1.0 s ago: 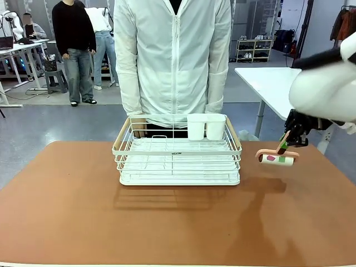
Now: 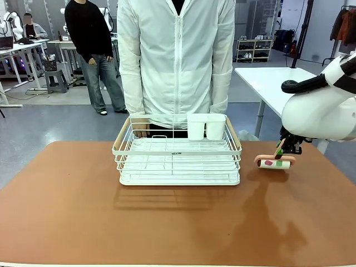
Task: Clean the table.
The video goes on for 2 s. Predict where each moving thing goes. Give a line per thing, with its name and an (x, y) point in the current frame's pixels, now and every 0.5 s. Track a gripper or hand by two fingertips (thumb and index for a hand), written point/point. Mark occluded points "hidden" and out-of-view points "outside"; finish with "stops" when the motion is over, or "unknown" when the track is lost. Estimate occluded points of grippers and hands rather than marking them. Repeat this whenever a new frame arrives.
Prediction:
pink lint roller: (275, 160) (274, 163) (273, 165) (274, 170) (275, 172)
hand on the left: (149, 132)/(145, 138) (149, 132)/(145, 138) (148, 132)/(144, 138) (147, 132)/(143, 138) (141, 132)/(137, 138)
hand on the right: (211, 132)/(214, 137) (211, 132)/(215, 137) (211, 132)/(214, 137) (208, 132)/(212, 137) (202, 132)/(206, 137)
robot's right gripper: (280, 153)/(279, 148) (280, 159)/(278, 145) (287, 166)/(282, 148) (292, 169)/(284, 148) (293, 169)/(285, 148)

